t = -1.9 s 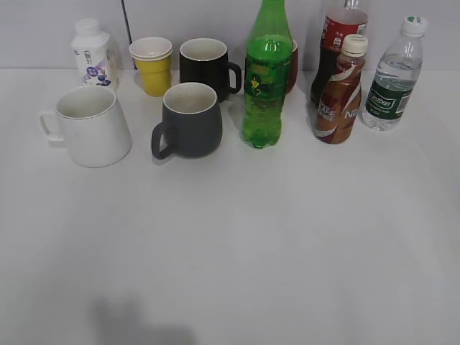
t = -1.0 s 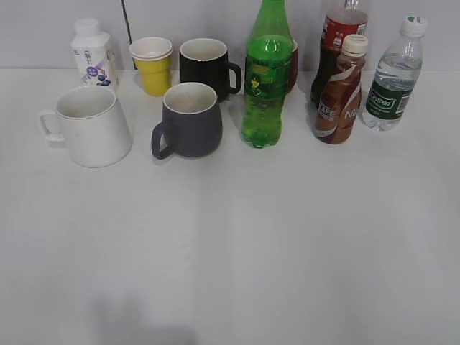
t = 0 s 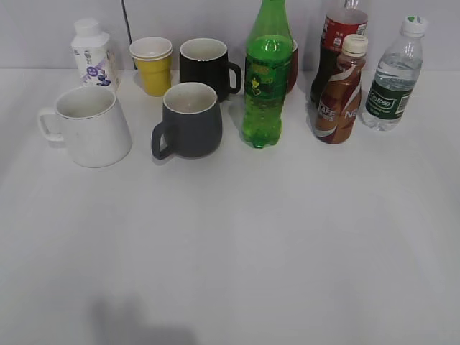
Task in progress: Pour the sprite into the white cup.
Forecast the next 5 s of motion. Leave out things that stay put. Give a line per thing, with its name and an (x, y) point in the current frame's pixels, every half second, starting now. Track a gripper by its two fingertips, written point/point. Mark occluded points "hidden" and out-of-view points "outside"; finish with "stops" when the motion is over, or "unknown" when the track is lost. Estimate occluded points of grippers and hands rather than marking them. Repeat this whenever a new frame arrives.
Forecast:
white mug: (91, 127) (91, 127) (91, 127) (90, 127) (88, 127) (80, 130) (73, 133) (75, 132) (76, 134) (88, 145) (127, 171)
green Sprite bottle: (267, 74) (267, 74) (267, 74) (267, 74) (267, 74) (267, 74) (267, 74) (267, 74) (268, 74) (268, 68) (242, 39)
robot's left gripper: outside outside (13, 142)/(31, 144) (26, 138)/(45, 139) (48, 112)/(52, 113) (42, 112)/(45, 112) (31, 104)/(34, 105) (37, 97)/(40, 98) (39, 97)/(42, 98) (54, 103)/(56, 104) (94, 123)/(97, 125)
robot's right gripper: outside outside outside outside outside outside outside (305, 116)/(337, 102) (266, 111)/(306, 100) (248, 80)/(271, 74) (236, 51)/(253, 25)

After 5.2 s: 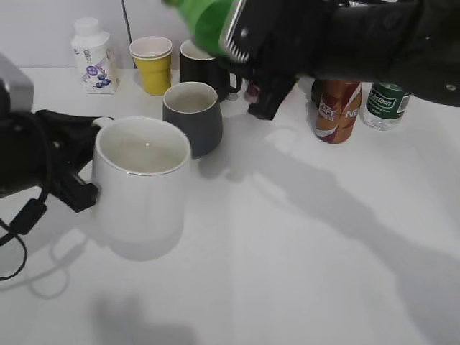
white mug: (140, 179) (151, 178) (150, 176) (151, 177) (151, 179) (150, 180) (130, 143) (89, 108) (96, 113) (96, 120) (96, 127)
green Sprite bottle: (234, 30) (225, 64) (221, 65) (218, 51) (218, 48) (229, 77) (231, 67) (236, 74) (242, 86) (256, 86) (273, 81)
robot's left gripper: (111, 128)/(113, 130) (122, 128)/(125, 130) (121, 125)/(123, 127) (122, 125)/(124, 127) (121, 127)/(124, 129) (121, 128)/(124, 130) (106, 111)/(109, 112) (36, 83)/(39, 83) (54, 88)/(56, 88) (60, 104)/(65, 104) (49, 118)/(60, 120)
robot's right gripper: (227, 59)/(239, 27) (231, 69)/(228, 34) (228, 59)/(218, 25) (227, 37)/(218, 1) (227, 36)/(218, 1) (231, 74)/(230, 40) (210, 81)/(231, 60) (214, 89)/(239, 76) (217, 107)/(240, 93) (217, 107)/(240, 93) (226, 99)/(250, 87)

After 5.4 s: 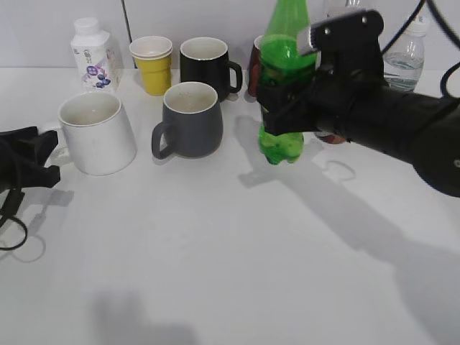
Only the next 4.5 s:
green Sprite bottle: (286, 78) (287, 78) (313, 45) (299, 61) (284, 78) (281, 82) stops
robot's left gripper: (36, 134)/(53, 138) (31, 130)/(57, 136) (9, 121)/(37, 127) (6, 126)/(34, 132) (5, 125)/(34, 132) outside outside stops
robot's right gripper: (262, 92)/(286, 82) (265, 91)/(289, 81) (290, 53)/(315, 45) (271, 80)/(292, 73) (254, 88)/(289, 75) outside outside outside stops

